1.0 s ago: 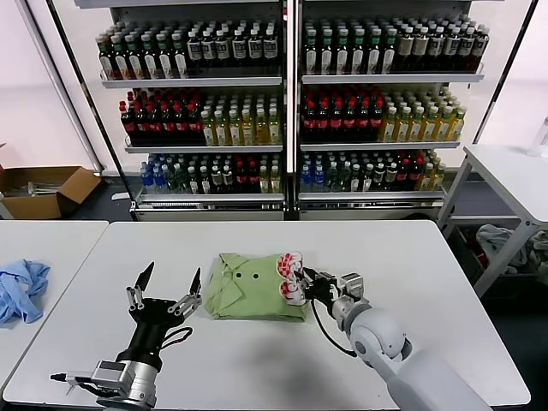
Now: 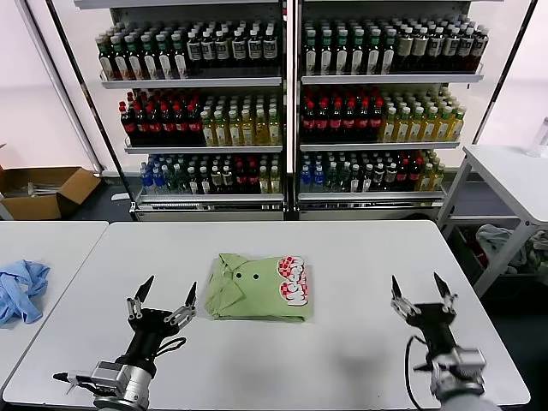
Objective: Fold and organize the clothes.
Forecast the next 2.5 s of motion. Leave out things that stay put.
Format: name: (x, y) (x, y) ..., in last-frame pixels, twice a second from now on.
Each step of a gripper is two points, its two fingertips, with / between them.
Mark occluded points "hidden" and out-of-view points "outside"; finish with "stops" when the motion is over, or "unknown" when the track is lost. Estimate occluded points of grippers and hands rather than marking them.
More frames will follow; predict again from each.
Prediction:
robot's left gripper: (154, 277)/(195, 283) (137, 290)/(178, 293) (133, 296)/(175, 298) (131, 298)/(173, 299) stops
robot's right gripper: (429, 271)/(390, 274) (463, 311)/(417, 311) (468, 319)/(421, 320) (466, 326)/(420, 327) (464, 332)/(418, 332) (463, 332)/(417, 333)

